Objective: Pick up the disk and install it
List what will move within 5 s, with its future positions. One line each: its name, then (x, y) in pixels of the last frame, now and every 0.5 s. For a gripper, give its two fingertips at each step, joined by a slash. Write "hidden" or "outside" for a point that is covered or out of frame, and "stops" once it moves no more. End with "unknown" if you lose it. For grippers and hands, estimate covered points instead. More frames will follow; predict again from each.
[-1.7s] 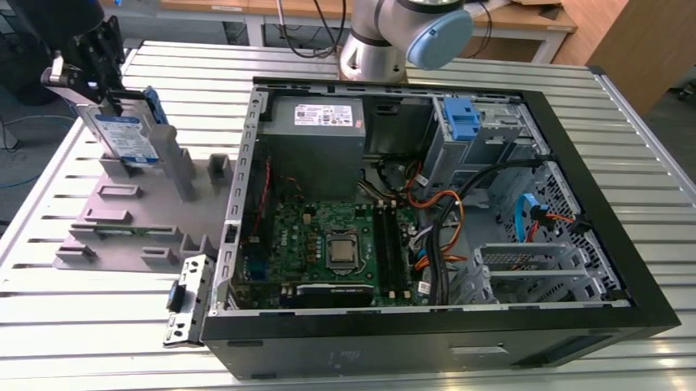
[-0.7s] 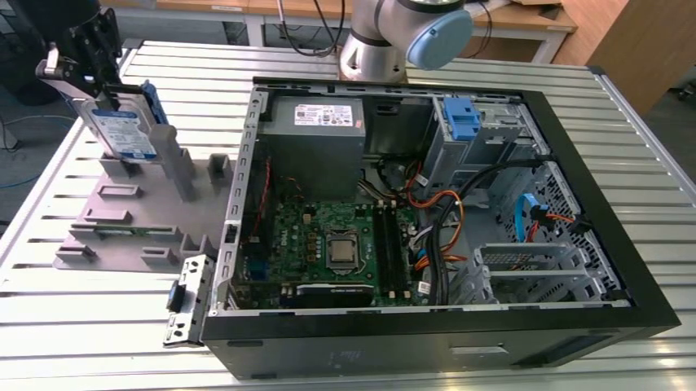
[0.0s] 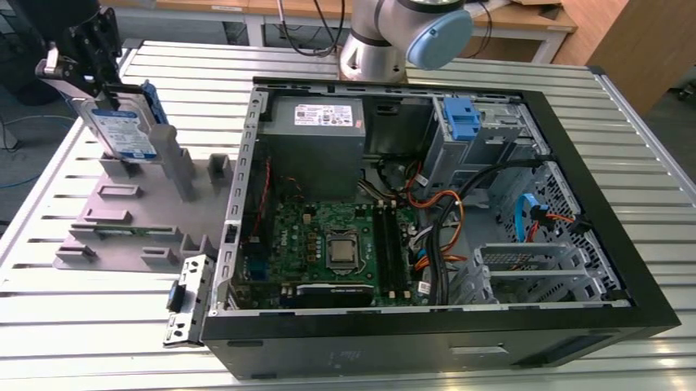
hard disk with blue caddy: (124, 124) (124, 124) (123, 122) (121, 117) (118, 112) (116, 107) (115, 104) (114, 103) stops
robot gripper: (108, 110)/(111, 103) (108, 109)/(111, 103) (106, 106)/(110, 100) (103, 101)/(107, 94) (100, 96)/(103, 89) (97, 90)/(100, 84) (95, 87)/(98, 80) (94, 85)/(97, 78) (93, 83)/(96, 76) stops

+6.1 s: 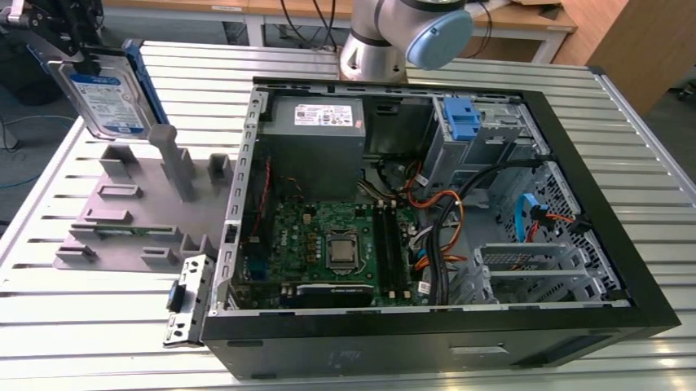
hard disk with blue caddy: (111, 95) (109, 92) (108, 89) (108, 88) (108, 88) (108, 87) (107, 84) (106, 83) (106, 83) (104, 79) (103, 77)
robot gripper: (89, 75)/(92, 68) (87, 71)/(91, 65) (86, 69)/(89, 62) (85, 67)/(88, 61) (85, 67)/(88, 61) (84, 66)/(87, 60) (82, 64)/(85, 57) (81, 62)/(84, 55) (80, 61)/(84, 54) (78, 58)/(82, 51) (77, 54)/(80, 48)

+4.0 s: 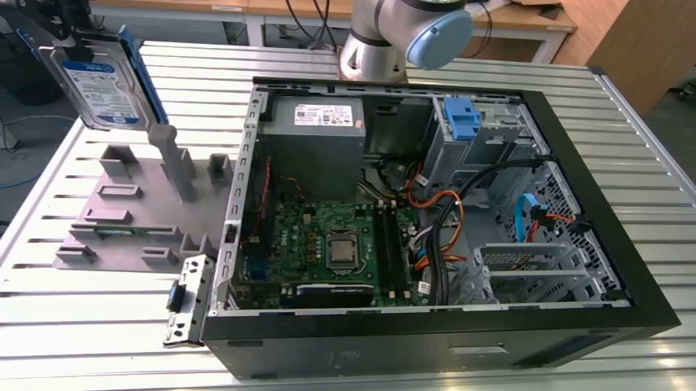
hard disk with blue caddy: (106, 83) (104, 79) (103, 77) (102, 76) (101, 74) (99, 70) (97, 66) (95, 62) (93, 57) (91, 54) (90, 51)
robot gripper: (80, 61)/(84, 54) (78, 58)/(82, 51) (77, 54)/(80, 48) (76, 53)/(79, 47) (75, 51)/(78, 45) (72, 47)/(76, 41) (70, 42)/(73, 36) (67, 37)/(70, 30) (64, 32)/(67, 25) (61, 27)/(64, 21) (59, 23)/(62, 17)

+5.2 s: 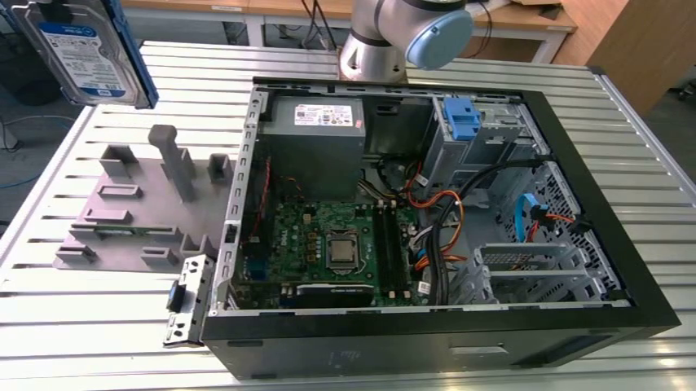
hard disk with blue caddy: (89, 50) (88, 48) (86, 46) (85, 44) (85, 43) (84, 40) (82, 38) (82, 36) stops
robot gripper: (58, 22)/(61, 15) (56, 20)/(59, 13) (55, 18)/(58, 11) (54, 16)/(57, 10) (53, 14)/(57, 8) (52, 12)/(55, 5) (51, 9)/(54, 2) (49, 6)/(52, 0) stops

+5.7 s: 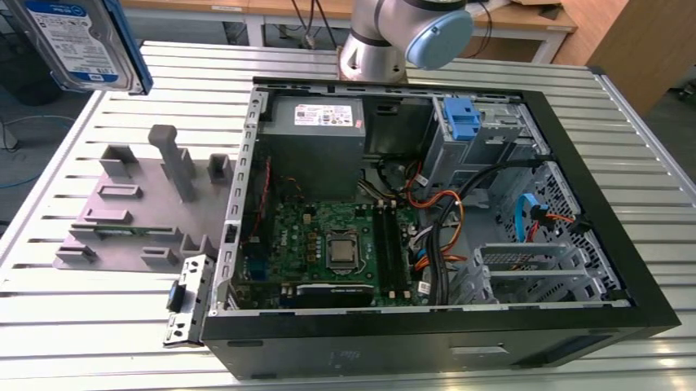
hard disk with blue caddy: (79, 32) (79, 32) (79, 32) (77, 25) (74, 20) (72, 15) (71, 16) (70, 18) (68, 22) (68, 25) (73, 27)

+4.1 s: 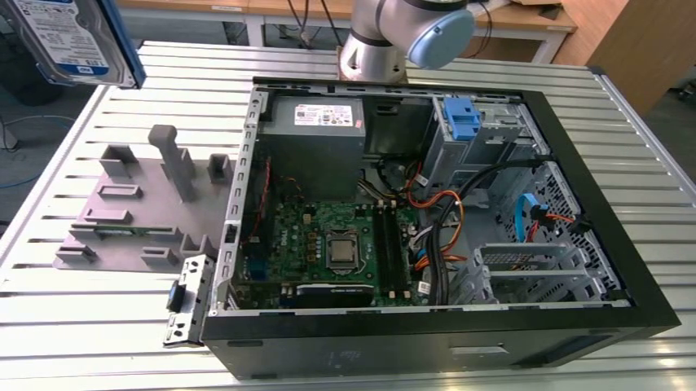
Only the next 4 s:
hard disk with blue caddy: (67, 23) (68, 26) (75, 28) (87, 28) (90, 28) (91, 26) stops

